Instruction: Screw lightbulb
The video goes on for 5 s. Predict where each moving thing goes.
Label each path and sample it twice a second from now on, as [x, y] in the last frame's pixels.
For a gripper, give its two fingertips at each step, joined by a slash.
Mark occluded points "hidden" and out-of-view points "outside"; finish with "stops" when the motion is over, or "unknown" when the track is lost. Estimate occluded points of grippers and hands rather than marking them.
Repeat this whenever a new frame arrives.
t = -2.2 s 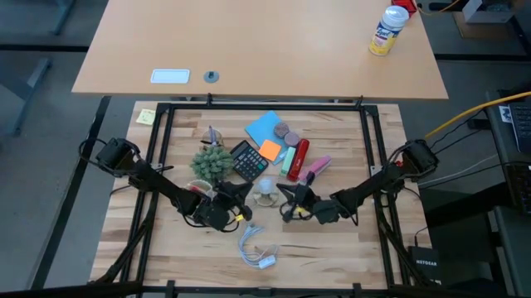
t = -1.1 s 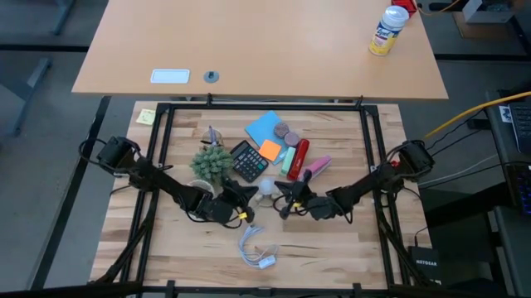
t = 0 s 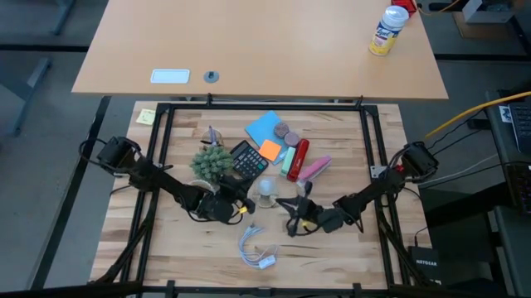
white light bulb: [265, 187] [265, 186] [265, 185] [265, 185] [265, 185] [265, 185] [264, 185] [263, 185] [262, 185] [270, 207] [278, 230]
robot's left gripper: [253, 178]/[254, 179] [258, 179]/[258, 180] [258, 190]/[258, 191] [254, 190]/[255, 191] [254, 176]/[255, 177] [257, 181]/[258, 182] [257, 191]/[258, 192] [249, 178]/[250, 179] [257, 177]/[257, 178] [257, 188]/[257, 188] [254, 186]/[255, 186]
robot's right gripper: [276, 199]/[276, 198] [271, 189]/[271, 188] [273, 179]/[273, 178] [275, 184]/[275, 183] [273, 193]/[273, 193] [271, 184]/[272, 183] [272, 178]/[272, 178] [273, 190]/[274, 189] [270, 186]/[270, 186] [273, 178]/[273, 177] [273, 175]/[273, 174]

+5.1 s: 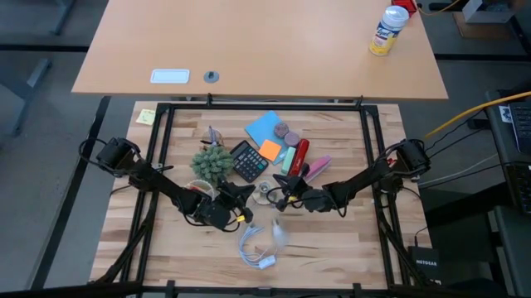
white light bulb: [280, 234] [289, 246] stops
robot's left gripper: [254, 186]/[255, 186] [254, 186]/[255, 186] [247, 171]/[247, 172] [233, 159]/[233, 160] [221, 144]/[221, 145] [214, 149]/[214, 150] [213, 158]/[213, 159] [212, 158]/[212, 159] [212, 159]/[212, 160] [212, 161]/[212, 162] [210, 163]/[211, 164]
robot's right gripper: [273, 175]/[273, 174] [276, 197]/[276, 196] [315, 193]/[316, 192] [332, 181]/[333, 180] [351, 163]/[352, 162] [348, 173]/[348, 172] [327, 176]/[327, 175] [329, 175]/[329, 174] [339, 170]/[339, 169] [335, 176]/[335, 176] [334, 180]/[334, 179]

